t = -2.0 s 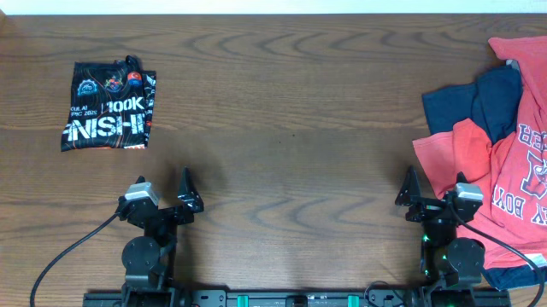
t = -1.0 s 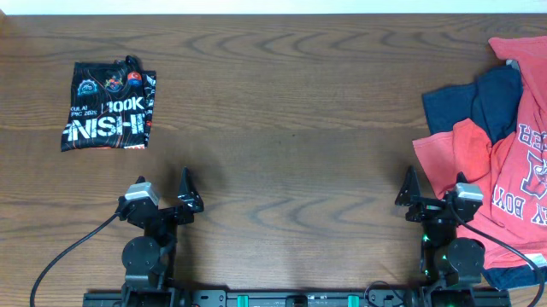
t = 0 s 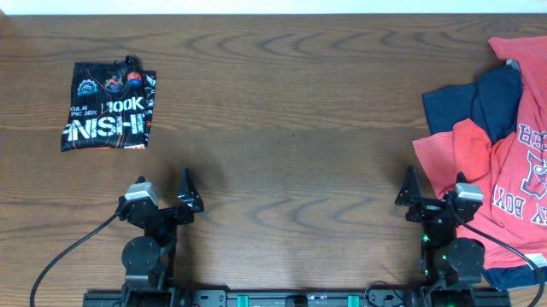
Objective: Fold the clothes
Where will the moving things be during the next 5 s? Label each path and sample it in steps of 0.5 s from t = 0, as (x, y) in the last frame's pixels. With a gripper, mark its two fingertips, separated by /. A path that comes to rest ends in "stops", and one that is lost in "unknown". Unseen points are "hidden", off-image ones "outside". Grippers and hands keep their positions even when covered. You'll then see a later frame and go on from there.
red soccer T-shirt: (506, 175) (506, 175) (506, 175) (506, 175) (506, 175) (506, 175) (506, 170) (502, 107) (468, 109) (425, 120) (393, 125)
robot's left gripper: (145, 178)/(186, 170) (145, 178)/(186, 170) (145, 178)/(186, 170) (152, 178)/(193, 172) (155, 188)/(196, 180) (156, 186)/(198, 177) (156, 186)/(198, 177) (156, 186)/(198, 177) (156, 186)/(198, 177) (156, 185)/(198, 176) (155, 175)/(197, 165)
robot's right gripper: (411, 167)/(457, 174) (411, 167)/(457, 174) (411, 167)/(457, 173) (402, 172)/(446, 176) (415, 164)/(460, 175) (425, 184)/(460, 196) (453, 196)/(453, 196) (517, 79)/(517, 79) (415, 84)/(415, 84) (283, 100)/(284, 100) (286, 103)/(324, 92)

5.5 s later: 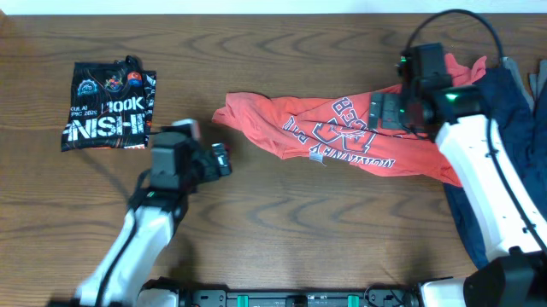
red soccer T-shirt: (363, 130) (363, 130) (342, 119) (293, 96) (289, 96) (289, 96) (289, 96) (263, 120) (251, 135) (248, 138) (256, 139)
robot's left gripper: (197, 155)/(232, 149) (243, 129)/(275, 127) (235, 80)/(235, 80) (180, 70)/(200, 59) (250, 149)/(283, 137) (302, 165)/(337, 162) (320, 169)/(321, 169) (210, 175)/(212, 175) (192, 182)/(193, 182) stops
robot's right gripper: (377, 114)/(422, 119) (397, 129)/(444, 137) (398, 131)/(444, 140) (397, 131)/(444, 140) (399, 130)/(446, 140) (400, 130)/(446, 140) (401, 130)/(447, 139) (393, 127)/(434, 136) (357, 153)/(393, 165) (346, 168)/(371, 185) (370, 165)/(370, 165)

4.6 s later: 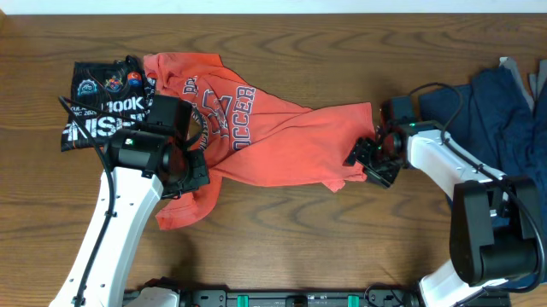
red soccer T-shirt: (248, 138) (259, 139) (269, 140) (273, 141) (273, 141) (273, 141) (273, 141) (273, 141) (276, 141) (279, 141) (281, 142)
robot's left gripper: (191, 181)/(192, 181) (201, 181)/(202, 181) (253, 203)/(279, 206) (188, 182)/(217, 176) (217, 215)/(240, 207) (247, 235)/(248, 235) (217, 207)/(242, 205) (226, 205)/(228, 205) (219, 213)/(240, 212) (231, 220)/(232, 220) (264, 236)/(266, 236)
robot's right gripper: (347, 164)/(364, 176) (385, 161)/(385, 161) (421, 138)/(421, 138) (423, 141)/(423, 141) (423, 146)/(423, 146) (423, 146)/(423, 146) (423, 147)/(423, 147) (423, 148)/(423, 148) (424, 149)/(424, 149) (424, 149)/(425, 150) (430, 150)/(430, 150)

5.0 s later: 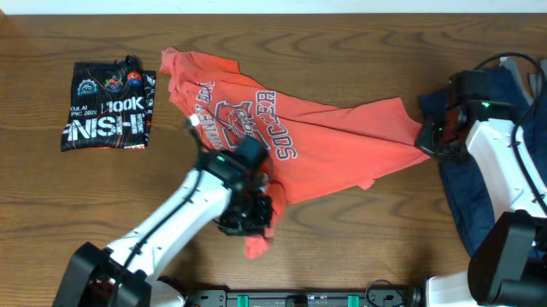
red soccer T-shirt: (281, 142) (285, 147) (285, 147) (285, 147) (286, 147) (283, 142) (289, 136) (323, 118) (317, 86) (310, 54) (295, 19)
robot's left gripper: (264, 236)/(266, 236) (234, 231)/(250, 228) (225, 231)/(250, 221) (228, 234)/(253, 222) (255, 228)/(258, 226) (214, 214)/(215, 214) (173, 161)/(173, 161) (122, 107)/(123, 107) (101, 74)/(103, 73) outside outside
robot's right gripper: (430, 150)/(430, 150) (435, 151)/(436, 152) (435, 153)/(436, 154) (434, 155)/(436, 156) (437, 156)/(438, 157) (436, 157)/(436, 157) (453, 130)/(453, 130) (534, 94)/(534, 94) (542, 81)/(542, 81) outside outside

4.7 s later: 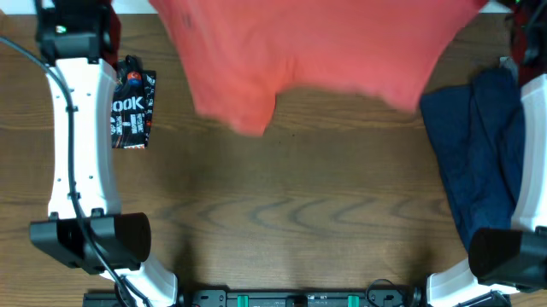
red soccer T-shirt: (308, 41) (286, 4) (303, 101) (299, 122) (294, 139) (290, 141) (288, 126) stops
robot's left gripper: outside outside (176, 131)/(177, 131) (178, 199)/(179, 198) (164, 224)/(165, 223) (160, 202)/(161, 202) (159, 163)/(160, 162) (163, 145)/(164, 144) (150, 164)/(169, 152) (155, 181)/(173, 170) (158, 191)/(176, 180)
robot's right gripper: outside (535, 14)/(535, 14) (471, 132)/(471, 132) (448, 182)/(448, 182) (453, 200)/(453, 200) (457, 191)/(457, 191) (450, 150)/(450, 150) (435, 127)/(437, 128) (424, 145)/(448, 156) (427, 158)/(446, 166) (434, 181)/(434, 181)

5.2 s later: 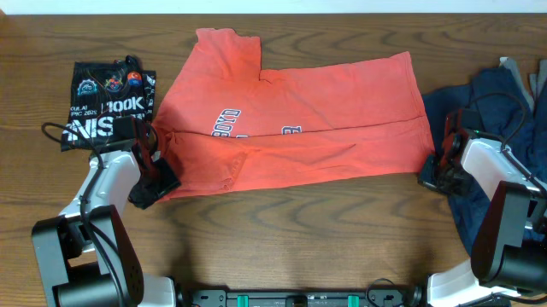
red soccer T-shirt: (286, 125) (286, 125) (286, 125) (286, 125) (286, 125) (286, 125) (286, 125) (287, 125) (287, 128) (290, 140) (292, 152)
navy blue garment: (496, 171) (496, 171) (496, 171) (497, 171) (502, 174) (505, 179) stops
robot's left gripper: (155, 199)/(173, 188) (147, 207)/(164, 195) (136, 185)/(154, 172) (140, 179)/(157, 165) (142, 181)/(159, 167) (140, 176)/(158, 163) (148, 168)/(167, 157) (163, 181)/(182, 171) (166, 186)/(184, 177) (169, 220)/(188, 209) (146, 110)/(176, 97)
robot's right gripper: (436, 190)/(436, 190) (435, 204)/(436, 204) (450, 133)/(450, 133) (439, 126)/(439, 126) (497, 155)/(497, 155) (483, 112)/(490, 116) (433, 130)/(444, 134) (428, 161)/(435, 164) (440, 182)/(440, 182) (448, 195)/(448, 195) (436, 135)/(464, 149)

